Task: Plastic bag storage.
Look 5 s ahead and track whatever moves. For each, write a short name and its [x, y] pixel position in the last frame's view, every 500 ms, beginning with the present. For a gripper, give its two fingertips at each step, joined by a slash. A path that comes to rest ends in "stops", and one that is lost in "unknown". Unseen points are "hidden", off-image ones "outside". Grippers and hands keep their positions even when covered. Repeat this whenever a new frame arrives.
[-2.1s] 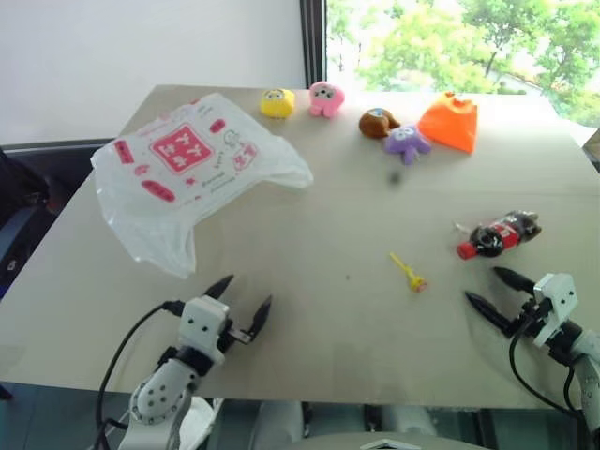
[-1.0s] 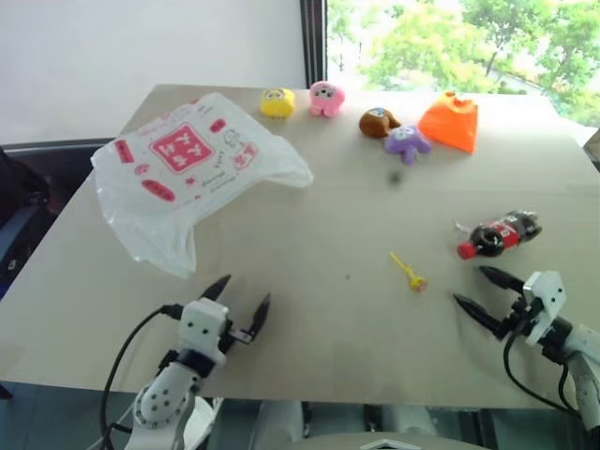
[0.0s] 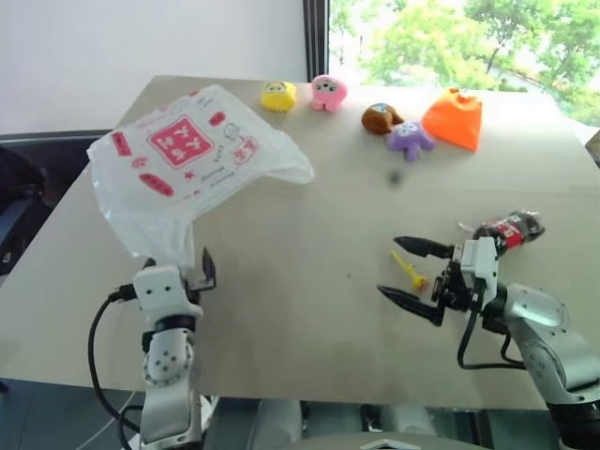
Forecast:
white plastic bag with red print: [186, 167] [197, 172] [209, 179] [222, 190] [238, 218] [228, 183] [242, 195] [243, 198] [257, 200] [272, 196] [303, 187]
lollipop with yellow stick: [412, 273] [397, 261] [378, 246] [363, 234] hidden hidden [418, 158] [352, 196] [362, 176] [368, 187] [395, 182]
small cola bottle: [504, 234] [503, 234] [502, 234] [501, 233] [500, 233] [501, 233] [498, 229] [493, 226] [494, 226] [495, 226] [505, 232]
small red wrapped candy: [466, 228] [465, 227] [464, 227] [463, 226] [461, 225] [462, 225] hidden [455, 221] stops
left gripper: [153, 255]/[205, 247] [188, 254]/[226, 248] [231, 256]/[252, 253] [272, 266]/[280, 265] [303, 305]/[309, 306] [292, 282]/[299, 283] [307, 262]/[314, 265] [309, 274]/[316, 276] [309, 277]/[316, 279] [308, 273]/[315, 276] [304, 262]/[310, 264]
right gripper: [377, 286]/[394, 239] [373, 276]/[386, 239] [366, 262]/[376, 239] [347, 247]/[354, 235] [279, 228]/[284, 220] [341, 165]/[348, 158] [405, 169]/[422, 163] [342, 207]/[355, 198] [353, 185]/[364, 177] [358, 196]/[370, 188] [395, 196]/[406, 189]

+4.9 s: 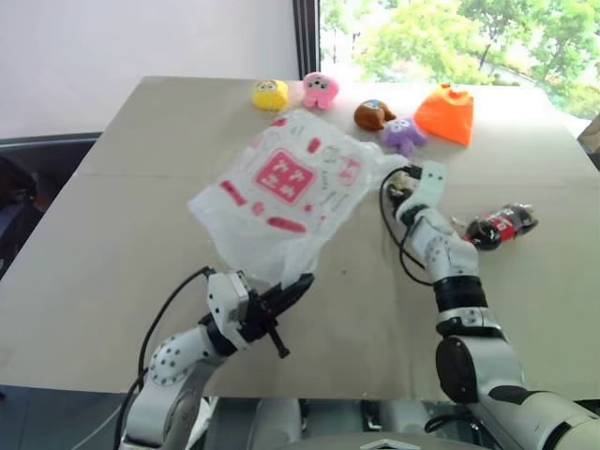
white plastic bag with red print: [292, 190] [346, 172] [352, 168] [352, 171] [352, 162] [351, 166] [352, 170] stops
lollipop with yellow stick: [395, 182] hidden [396, 220] [358, 214] hidden hidden hidden hidden hidden hidden hidden
small cola bottle: [499, 228] [530, 250] [565, 278] [596, 306] [598, 317] [598, 313] hidden hidden hidden [597, 304] [598, 307]
small red wrapped candy: [459, 222] hidden hidden [468, 247] [471, 249] hidden [468, 247] stops
left gripper: [307, 274]/[314, 276] [290, 216]/[295, 216] [292, 206]/[297, 207] [301, 217]/[307, 217] [308, 215]/[314, 217] [314, 210]/[320, 212] [325, 227]/[331, 229] [322, 228]/[328, 230] stops
right gripper: [386, 188]/[397, 181] [429, 227]/[440, 219] [384, 228]/[399, 222] [347, 221]/[362, 217] [331, 184]/[363, 163] [395, 234]/[434, 215] [562, 255]/[598, 244] [587, 277]/[598, 266] [592, 282]/[598, 272] [587, 287]/[598, 276] [595, 297]/[598, 284]

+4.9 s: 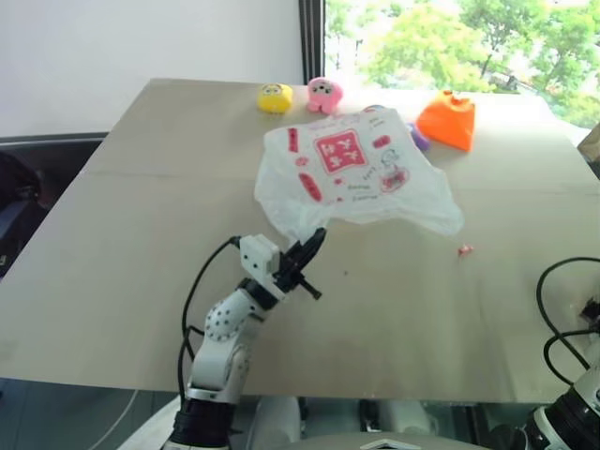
white plastic bag with red print: [350, 172] [348, 172] [339, 171] [343, 168] [345, 168] [338, 170] [328, 165] [287, 165] [274, 175] [263, 176] [258, 175]
small cola bottle: [598, 307] hidden [594, 300] [489, 267] [409, 261] [373, 232] [357, 233] [353, 172] [398, 160] [394, 160] [386, 160]
left gripper: [321, 228]/[326, 230] [321, 229]/[326, 231] [320, 229]/[325, 231] [320, 226]/[325, 227] [320, 223]/[326, 225] [324, 229]/[331, 232] [318, 211]/[324, 213] [331, 237]/[337, 239] [326, 239]/[333, 241] [306, 221]/[313, 223] [300, 218]/[307, 220]
right gripper: [594, 295]/[598, 283] [598, 302]/[598, 290] [583, 296]/[598, 286] [478, 274]/[502, 264] [403, 277]/[429, 261] [369, 247]/[393, 230] [356, 247]/[378, 226] [345, 186]/[368, 169] [345, 165]/[382, 151] [373, 170]/[401, 152] [374, 172]/[397, 155]

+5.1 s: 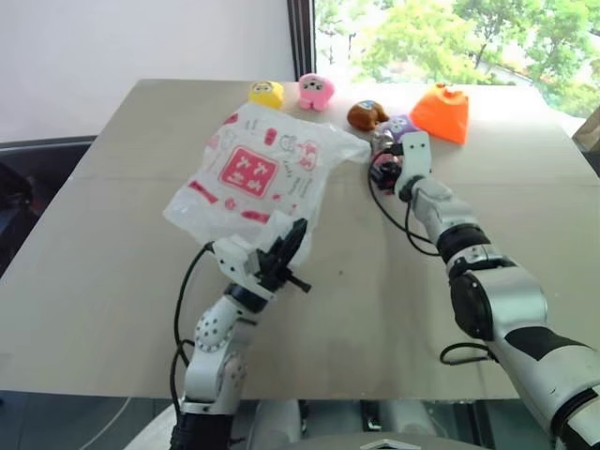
white plastic bag with red print: [258, 174] [261, 173] [278, 174] [309, 196] [305, 193] [283, 195] [259, 182] [261, 184] [256, 189] [260, 164] [266, 162]
small cola bottle: [385, 160] [388, 159] [423, 165] [441, 205] [376, 248] [349, 210] [367, 161] [346, 200] [293, 200] [334, 140] [379, 151]
left gripper: [300, 218]/[307, 220] [293, 219]/[300, 220] [346, 201]/[352, 204] [367, 265]/[372, 270] [332, 247]/[338, 249] [336, 264]/[342, 268] [311, 248]/[319, 251] [300, 232]/[308, 234] [325, 258]/[332, 261] [315, 250]/[322, 252] [284, 214]/[291, 217]
right gripper: [372, 172]/[395, 156] [375, 170]/[397, 156] [413, 178]/[435, 166] [435, 224]/[456, 204] [377, 268]/[390, 238] [344, 223]/[363, 203] [358, 174]/[382, 164] [343, 214]/[363, 198] [292, 209]/[309, 194] [324, 157]/[350, 144] [372, 175]/[402, 155]

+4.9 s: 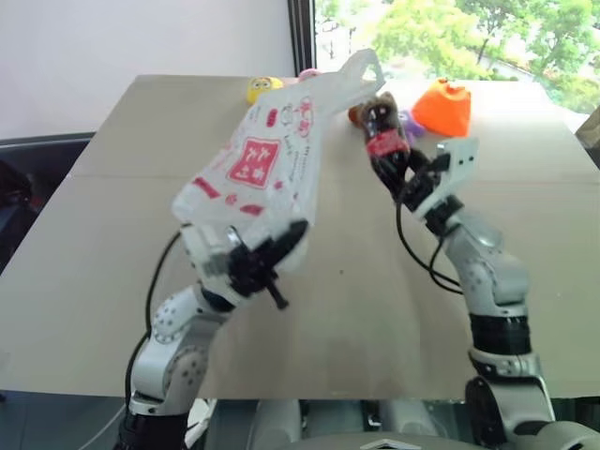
white plastic bag with red print: [267, 161] [261, 166] [255, 169] [241, 169] [226, 169] [222, 172] [231, 177] [273, 164] [327, 153] [346, 164] [351, 172]
small cola bottle: [386, 144] [348, 178] [307, 206] [293, 198] [280, 189] [286, 174] [297, 163] [335, 142] [365, 138] [327, 172] [309, 186]
left gripper: [300, 220]/[307, 223] [219, 190]/[227, 193] [174, 169]/[182, 171] [191, 182]/[199, 184] [208, 196]/[216, 198] [239, 211]/[247, 213] [269, 235]/[277, 237] [274, 238]/[281, 241] [276, 218]/[283, 221] [288, 208]/[294, 210] [287, 198]/[293, 201]
right gripper: [378, 168]/[409, 150] [347, 202]/[374, 176] [310, 232]/[334, 199] [292, 218]/[315, 193] [274, 204]/[295, 186] [278, 187]/[298, 175] [291, 180]/[309, 167] [325, 160]/[344, 144] [363, 144]/[386, 128] [355, 154]/[385, 134] [364, 180]/[394, 155]

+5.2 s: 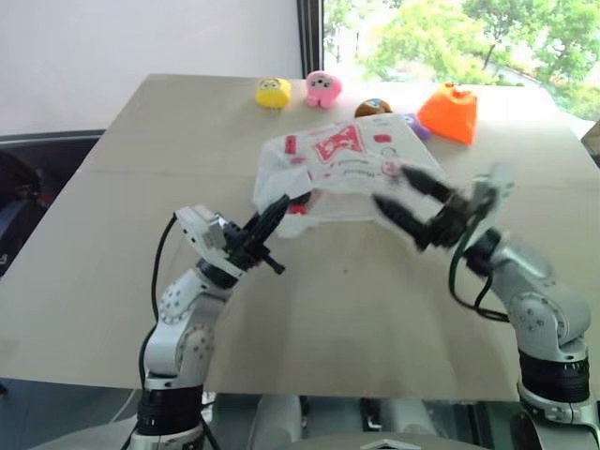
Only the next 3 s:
white plastic bag with red print: [349, 173] [352, 175] [351, 136] [347, 86] [353, 67] [365, 81] [387, 156]
small cola bottle: [307, 186] [308, 186] [305, 172] [300, 155] [308, 142] [317, 146] [329, 174]
small red wrapped candy: hidden hidden hidden [471, 250] [468, 247] [465, 244] [461, 242]
left gripper: [284, 195]/[290, 198] [289, 198]/[294, 200] [261, 112]/[267, 114] [227, 6]/[233, 8] [214, 0]/[221, 0] [207, 38]/[219, 40] [212, 226]/[244, 237]
right gripper: [372, 195]/[400, 168] [415, 237]/[452, 223] [442, 147]/[463, 138] [472, 30]/[479, 25] [497, 0]/[505, 0] [506, 40]/[515, 36] [467, 237]/[486, 215]

